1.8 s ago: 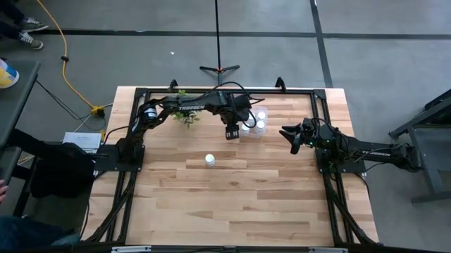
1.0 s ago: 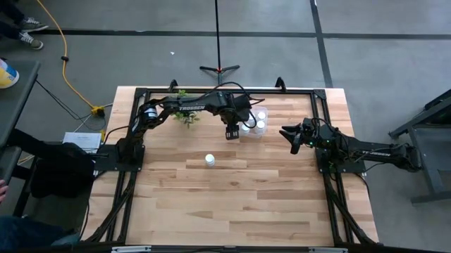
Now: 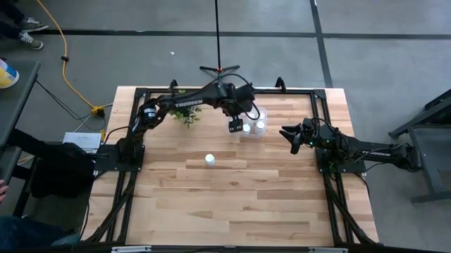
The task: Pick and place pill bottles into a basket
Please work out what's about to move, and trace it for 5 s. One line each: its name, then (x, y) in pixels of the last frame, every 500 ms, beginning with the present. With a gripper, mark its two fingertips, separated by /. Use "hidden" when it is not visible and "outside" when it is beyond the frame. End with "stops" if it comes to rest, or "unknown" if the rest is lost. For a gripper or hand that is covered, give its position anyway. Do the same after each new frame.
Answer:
robot's left gripper: (236, 110)/(239, 124) (258, 104)/(261, 120) (257, 121)/(258, 135) (253, 138)/(252, 150) (280, 132)/(280, 146) (250, 127)/(254, 139) (202, 126)/(205, 135) (203, 129)/(205, 139) (203, 132)/(205, 142) (208, 142)/(209, 155) (211, 148)/(211, 165)
robot's right gripper: (279, 131)/(281, 128) (279, 131)/(281, 128) (279, 132)/(281, 128) (279, 132)/(281, 128) (279, 131)/(281, 128) (279, 132)/(281, 129) (279, 133)/(280, 130) (280, 143)/(280, 141) stops

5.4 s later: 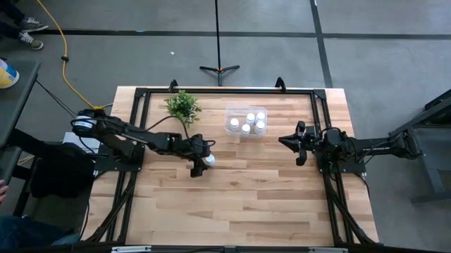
white pill bottle: (210, 160) (210, 160) (210, 160) (219, 156) (224, 151) (229, 131) (234, 115) (237, 108) (239, 109) (240, 110) (241, 114)
robot's left gripper: (211, 152)/(212, 168) (213, 155)/(213, 169) (213, 157)/(213, 167) (222, 152)/(223, 163) (227, 146)/(228, 156) (231, 127)/(234, 136) (236, 109)/(239, 118) (242, 98)/(246, 108) (246, 95)/(250, 104) (241, 105)/(244, 113) (241, 109)/(244, 117)

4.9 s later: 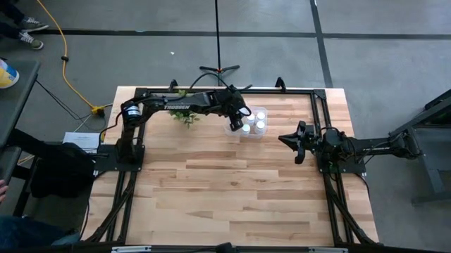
robot's left gripper: (241, 108)/(244, 117) (241, 109)/(245, 117) (241, 111)/(244, 119) (242, 111)/(245, 119) (242, 112)/(246, 121) (242, 112)/(246, 121) (247, 107)/(251, 116) (266, 105)/(268, 116) (277, 143)/(276, 147) (257, 132)/(257, 134) (210, 134)/(210, 135)

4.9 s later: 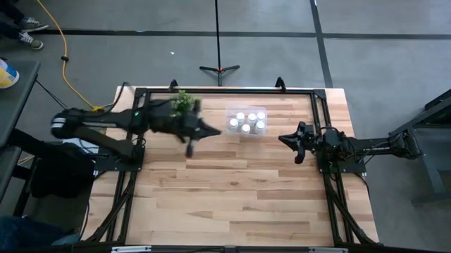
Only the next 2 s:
robot's left gripper: (220, 131)/(220, 132) (184, 143)/(184, 144) (178, 147)/(178, 148) stops

